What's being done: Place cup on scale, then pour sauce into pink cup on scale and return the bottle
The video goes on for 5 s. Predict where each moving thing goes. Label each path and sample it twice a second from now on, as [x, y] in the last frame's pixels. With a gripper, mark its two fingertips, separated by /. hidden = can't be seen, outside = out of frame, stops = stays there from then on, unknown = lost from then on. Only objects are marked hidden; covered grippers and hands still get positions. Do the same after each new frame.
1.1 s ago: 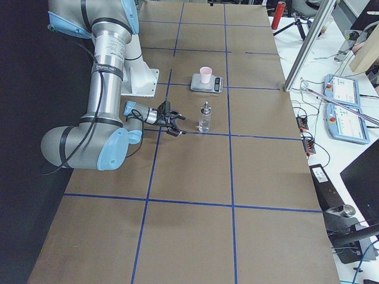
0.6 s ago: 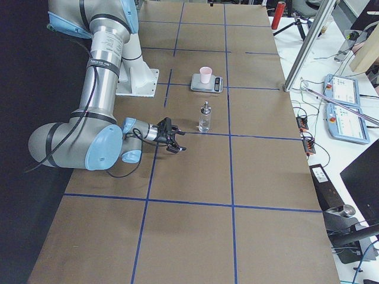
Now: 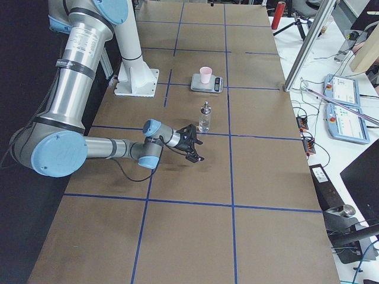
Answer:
robot's left gripper: [215, 3]/[212, 8] outside/[217, 1] outside outside outside outside outside outside outside stops
robot's right gripper: [202, 144]/[203, 159] [224, 159]/[228, 175] [227, 179]/[233, 198] [220, 185]/[227, 205] [217, 184]/[226, 205] [214, 178]/[223, 198] [202, 175]/[210, 195] [196, 180]/[204, 200] stops

